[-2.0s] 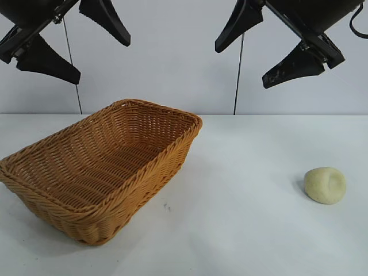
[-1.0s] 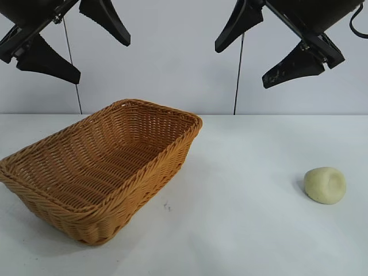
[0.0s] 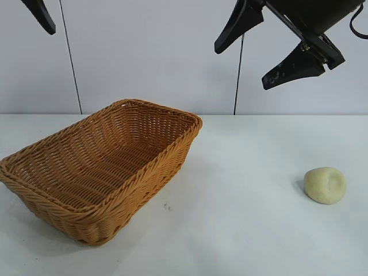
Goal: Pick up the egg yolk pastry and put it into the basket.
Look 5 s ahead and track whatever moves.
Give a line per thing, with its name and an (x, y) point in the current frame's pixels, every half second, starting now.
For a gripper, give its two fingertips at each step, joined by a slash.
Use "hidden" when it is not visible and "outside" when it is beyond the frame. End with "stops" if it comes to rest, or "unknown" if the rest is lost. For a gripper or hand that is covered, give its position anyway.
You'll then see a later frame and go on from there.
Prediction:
wicker basket: (101, 168) (101, 168) (101, 168) (104, 168) (110, 168) (131, 146) (151, 151) (166, 168) (167, 179) stops
robot's left gripper: outside/(37, 35) outside/(18, 98) outside/(32, 146) (7, 224)/(51, 193) (28, 215)/(39, 207) (43, 175)/(52, 169) (67, 152)/(76, 149) (85, 154)/(93, 152) (89, 174)/(96, 173) (74, 179)/(108, 172) (68, 108)/(105, 102)

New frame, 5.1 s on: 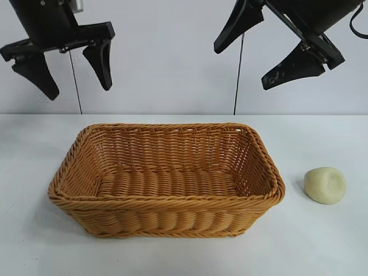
pale yellow egg yolk pastry: (325, 185) (325, 185) (325, 185) (325, 185) (325, 185) (325, 185) (325, 185) (325, 185) (325, 185) (325, 185) (327, 176)
robot's left gripper: (64, 95)/(101, 90) (3, 78)/(42, 79) outside/(0, 73) outside outside stops
robot's right gripper: (228, 62)/(258, 85) (228, 62)/(258, 85) (228, 62)/(258, 85) (228, 62)/(258, 85) (228, 62)/(258, 85) (228, 62)/(258, 85) (242, 68)/(273, 86) (332, 90)/outside (322, 155)/(359, 158) (314, 196)/(349, 199) (328, 192)/(336, 193)

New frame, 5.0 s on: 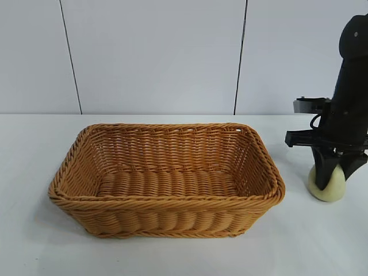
pale yellow egg yolk pastry: (327, 182) (320, 113) (268, 95) (197, 118) (179, 169) (176, 179) stops
robot's right gripper: (328, 195)/(336, 196) (326, 115)/(333, 116) (263, 104)/(270, 104) (185, 125)/(192, 124) (173, 178)/(180, 177) (163, 168)/(194, 161) (164, 101)/(194, 96) (248, 88)/(278, 86) (308, 85)/(339, 85) (319, 98)/(353, 98) outside

